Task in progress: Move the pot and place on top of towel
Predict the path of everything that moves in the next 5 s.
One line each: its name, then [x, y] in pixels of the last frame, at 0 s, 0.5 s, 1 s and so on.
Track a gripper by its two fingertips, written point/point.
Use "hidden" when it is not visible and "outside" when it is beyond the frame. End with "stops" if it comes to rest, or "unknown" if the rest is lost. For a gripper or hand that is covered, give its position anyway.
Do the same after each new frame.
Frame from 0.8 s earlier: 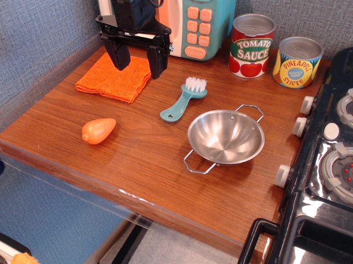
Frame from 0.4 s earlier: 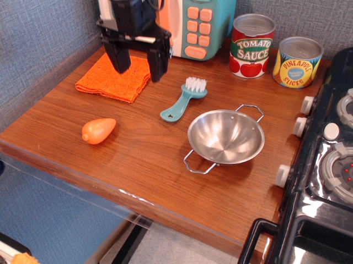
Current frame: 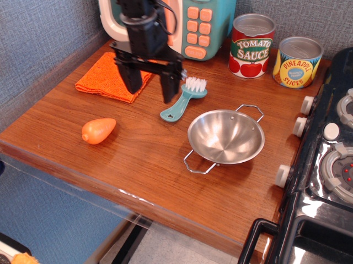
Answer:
silver metal pot: [226, 137] [226, 137] [226, 138] [229, 139] [222, 128] [190, 96] [158, 64] [131, 55] [117, 60] [114, 64] [106, 67]
black robot gripper: [133, 92]/[168, 102] [157, 115]/[192, 128] [176, 133]/[209, 146] [188, 140]/[211, 149] [183, 127]/[195, 132] [154, 96]/[164, 99] [124, 65]/[134, 66] [99, 57]/[108, 57] [85, 63]/[95, 63] [82, 68]/[98, 67] [70, 68]/[105, 67]

